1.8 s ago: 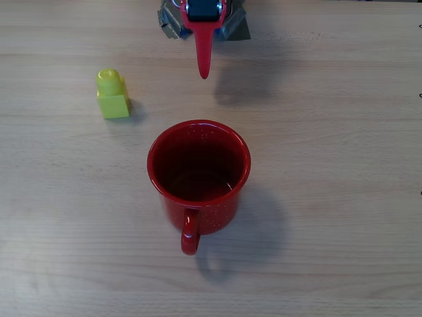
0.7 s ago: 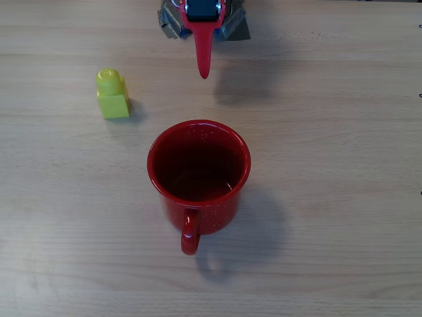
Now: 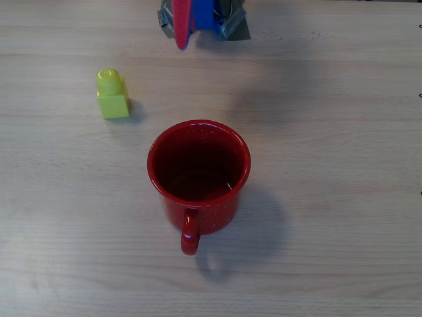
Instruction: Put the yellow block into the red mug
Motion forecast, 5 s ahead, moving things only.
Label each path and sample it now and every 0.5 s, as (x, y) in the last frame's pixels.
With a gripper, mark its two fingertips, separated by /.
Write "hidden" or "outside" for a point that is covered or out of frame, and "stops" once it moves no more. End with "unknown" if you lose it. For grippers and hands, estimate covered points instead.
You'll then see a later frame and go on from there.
yellow block: (113, 94) (113, 94) (113, 94) (113, 94) (113, 94) (113, 94) (113, 94) (112, 88) (106, 80) (112, 61) (124, 33)
red and blue gripper: (181, 49)/(183, 49) (136, 30)/(139, 29) (113, 27)/(117, 17) (105, 54)/(111, 20) (106, 90)/(111, 43) (110, 115)/(115, 68) (115, 125)/(117, 78) (114, 110)/(115, 78) (103, 101)/(108, 72) (106, 82)/(114, 53) (120, 54)/(126, 25)

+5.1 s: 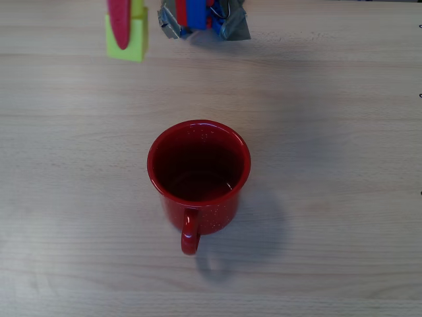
yellow block: (127, 27) (165, 54) (195, 90) (204, 127) (202, 140) (192, 182) (195, 191) stops
red and blue gripper: (123, 48)/(129, 19) (163, 77)/(167, 47) (194, 115)/(196, 82) (203, 153)/(204, 118) (202, 165)/(202, 131) (202, 186)/(202, 135) (200, 161)/(200, 137) (199, 148)/(199, 138) (194, 85)/(195, 79) (179, 4)/(181, 9) (190, 31)/(192, 34)

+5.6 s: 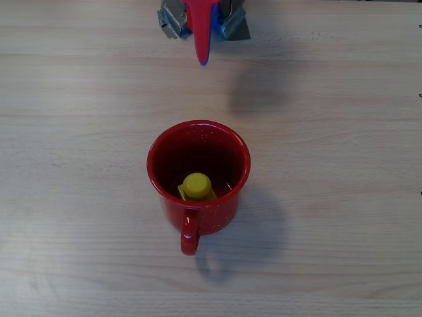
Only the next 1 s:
red and blue gripper: (203, 63)/(204, 65) (203, 74)/(203, 72) (202, 76)/(203, 74)

